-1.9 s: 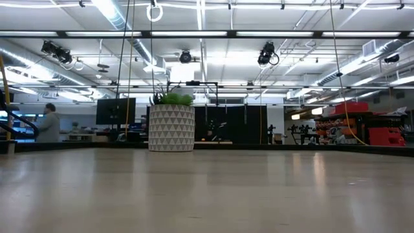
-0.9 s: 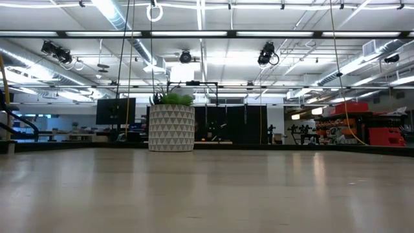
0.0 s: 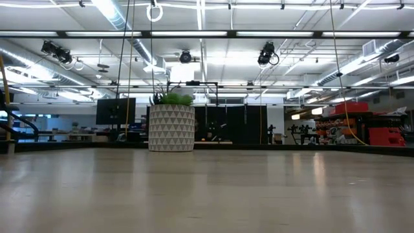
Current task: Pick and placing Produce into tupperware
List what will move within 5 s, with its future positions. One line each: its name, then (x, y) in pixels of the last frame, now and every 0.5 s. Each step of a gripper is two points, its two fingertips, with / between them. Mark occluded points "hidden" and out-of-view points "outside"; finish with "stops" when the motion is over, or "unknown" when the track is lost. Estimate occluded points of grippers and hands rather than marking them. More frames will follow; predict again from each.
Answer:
robot's left gripper: outside outside outside (149, 15)/(154, 12) (150, 8)/(154, 5) (148, 7)/(153, 3) outside outside outside outside outside
robot's right gripper: outside outside (390, 12)/(342, 46) (346, 37)/(319, 61) (319, 67)/(307, 85) (320, 88)/(309, 101) stops

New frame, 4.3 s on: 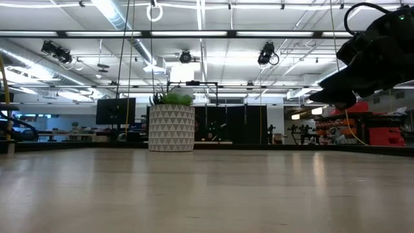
robot's left gripper: outside outside outside outside outside (70, 6)/outside stops

